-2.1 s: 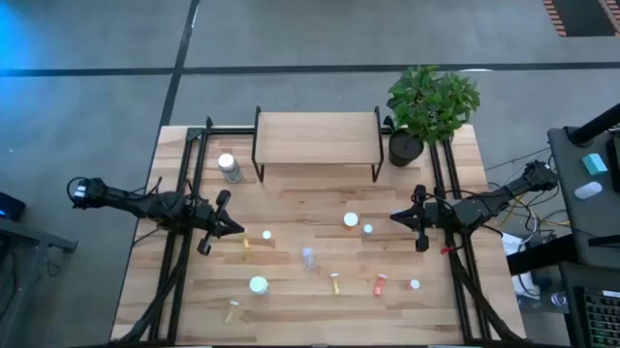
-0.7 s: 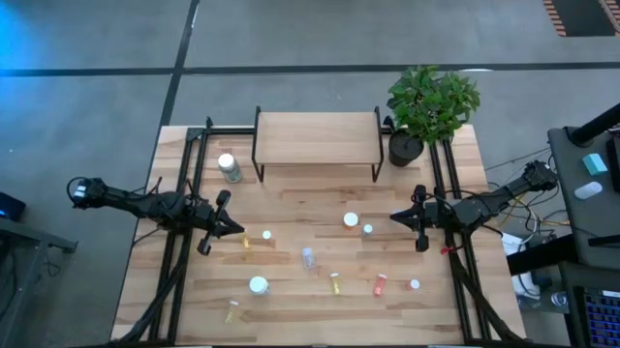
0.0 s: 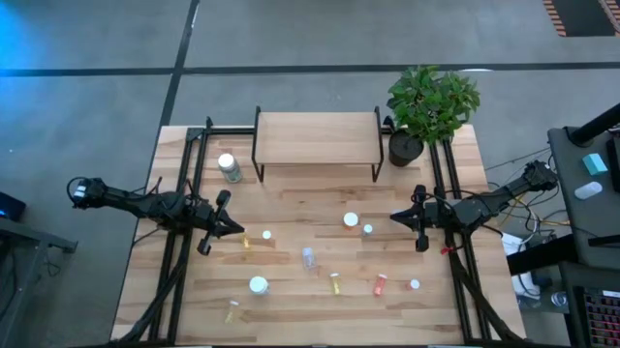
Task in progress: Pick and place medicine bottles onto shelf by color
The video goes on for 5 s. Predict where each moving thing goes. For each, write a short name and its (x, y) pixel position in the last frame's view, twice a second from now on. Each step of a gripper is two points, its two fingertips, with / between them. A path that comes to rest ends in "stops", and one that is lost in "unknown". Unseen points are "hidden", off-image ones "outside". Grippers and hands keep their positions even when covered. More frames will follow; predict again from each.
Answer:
robot's left gripper: (246, 233)/(246, 233) (246, 233)/(246, 233) (246, 233)/(246, 233) (246, 232)/(246, 232) (237, 185)/(237, 185) (224, 154)/(226, 156) (221, 150)/(236, 156) (218, 153)/(233, 157) (220, 157)/(235, 162) stops

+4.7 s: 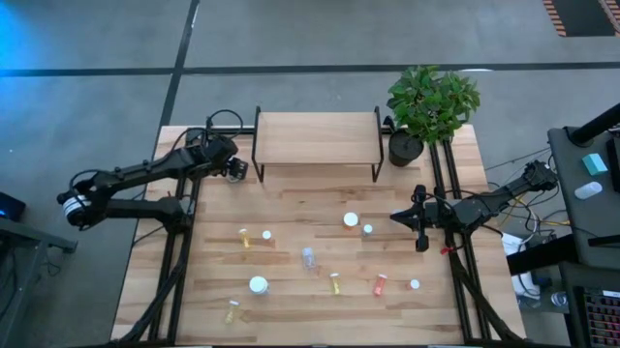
large white-capped bottle with green label: (230, 168) (230, 151) (240, 119) (266, 111) (272, 113) (273, 115) stops
robot's left gripper: (223, 160)/(235, 164) (224, 146)/(236, 150) (227, 104)/(240, 110) (262, 97)/(273, 104) (267, 104)/(277, 112) (268, 109)/(279, 116) (268, 108)/(279, 117) (266, 104)/(280, 115) (256, 98)/(270, 109) (246, 121)/(259, 133) (241, 159)/(251, 171)

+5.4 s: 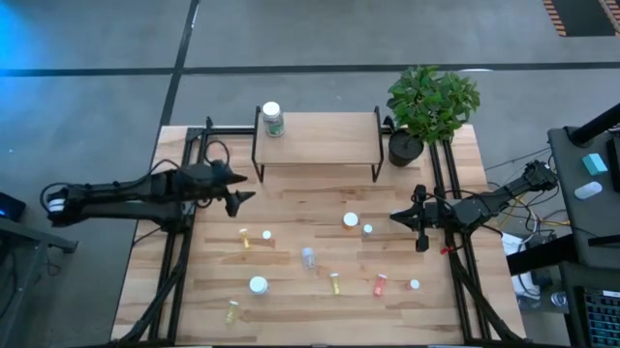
robot's left gripper: (248, 180)/(254, 193) (254, 189)/(259, 203) (254, 189)/(259, 203) (257, 185)/(263, 199) (259, 186)/(265, 200) (260, 184)/(266, 199) (261, 184)/(266, 198) (260, 179)/(265, 195) (262, 178)/(266, 194) (262, 176)/(266, 190) (262, 173)/(265, 188)

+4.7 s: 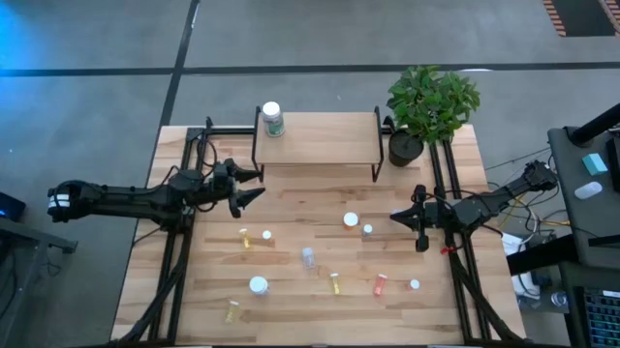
robot's left gripper: (262, 174)/(265, 188) (261, 171)/(266, 184) (267, 167)/(273, 181) (264, 163)/(269, 178) (259, 159)/(264, 174) (256, 158)/(263, 172) (260, 162)/(267, 176) stops
robot's right gripper: (388, 219)/(388, 219) (389, 217)/(389, 216) (392, 201)/(392, 200) (387, 200)/(391, 189) (384, 201)/(389, 189) (385, 199)/(390, 188) (380, 207)/(384, 195) (378, 207)/(387, 189) (387, 204)/(398, 189) (393, 207)/(406, 194) (391, 212)/(404, 199)

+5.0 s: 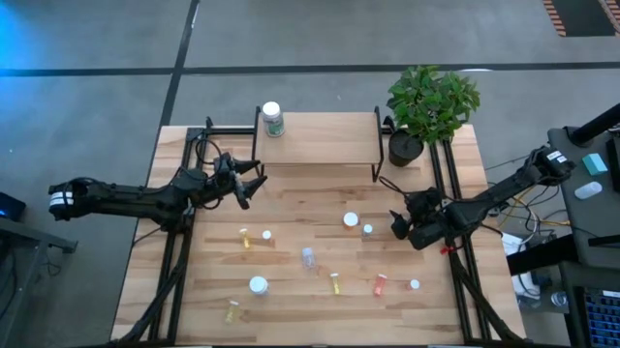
small translucent lavender bottle: (402, 217) (407, 220) (409, 221) (409, 221) (408, 220) (398, 212) (375, 200) (347, 189) (327, 175) (312, 175) (308, 178)
robot's left gripper: (261, 162)/(267, 176) (261, 163)/(267, 176) (261, 163)/(267, 176) (261, 163)/(267, 176) (261, 163)/(267, 176) (261, 163)/(267, 176) (263, 166)/(268, 179) (264, 170)/(269, 185) (264, 169)/(269, 183) (270, 165)/(274, 182) (291, 166)/(296, 183)
robot's right gripper: (391, 212)/(404, 199) (391, 218)/(403, 204) (399, 222)/(411, 208) (404, 222)/(413, 212) (404, 222)/(409, 217) (392, 213)/(397, 207) (367, 202)/(372, 194) (345, 190)/(348, 182) (326, 174)/(328, 165) (308, 180)/(309, 171) (307, 180)/(308, 171)

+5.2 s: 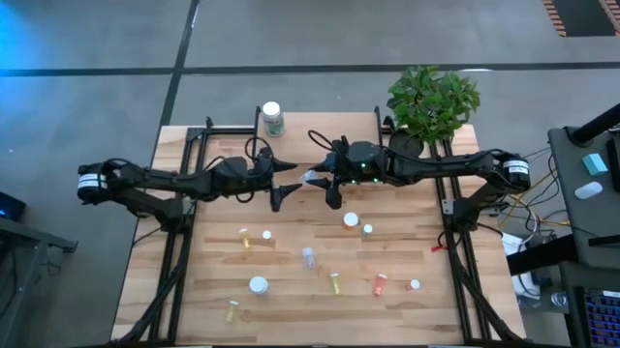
small translucent lavender bottle: (308, 178) (310, 177) (310, 184) hidden hidden hidden (268, 177) (273, 175) (278, 173) stops
robot's left gripper: (297, 167)/(302, 184) (307, 171)/(310, 189) (308, 176)/(310, 185) (304, 177)/(305, 184) (271, 172)/(273, 179) (266, 189)/(268, 195) (271, 191)/(274, 198) (270, 176)/(276, 188) (254, 164)/(262, 175) stops
robot's right gripper: (307, 180)/(309, 171) (307, 181)/(309, 172) (307, 181)/(309, 171) (309, 181)/(311, 168) (315, 184)/(317, 170) (316, 185)/(318, 172) (316, 186)/(318, 173) (315, 186)/(318, 172) (307, 203)/(313, 191) (298, 208)/(305, 197) (298, 205)/(306, 195)

